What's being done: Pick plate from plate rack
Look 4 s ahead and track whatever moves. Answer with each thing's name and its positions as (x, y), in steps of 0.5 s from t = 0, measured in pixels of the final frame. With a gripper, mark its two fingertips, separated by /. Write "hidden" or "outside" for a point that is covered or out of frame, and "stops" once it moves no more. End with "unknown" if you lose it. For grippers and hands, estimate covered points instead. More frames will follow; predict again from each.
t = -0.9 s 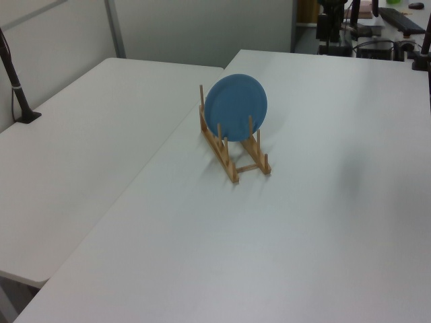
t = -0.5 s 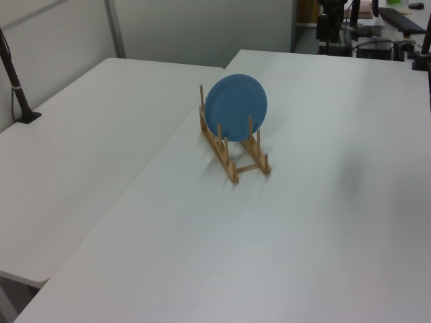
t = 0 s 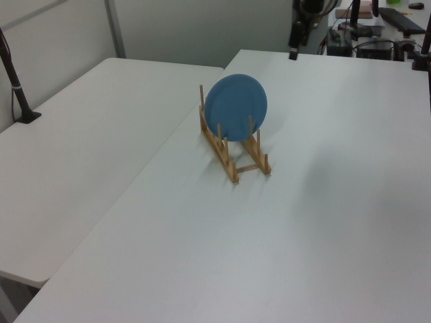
blue plate: (236, 108) (236, 108) (235, 107) (233, 104) (231, 94) (232, 89) (258, 106) (309, 131) (337, 157)
gripper: (304, 46)/(294, 59) (261, 45)/(256, 62) (249, 67)/(245, 82) (246, 73)/(245, 75) (245, 57)/(245, 58) (249, 43)/(248, 44) (267, 79)/(266, 79) (306, 101)/(306, 101) (319, 135)/(319, 135)

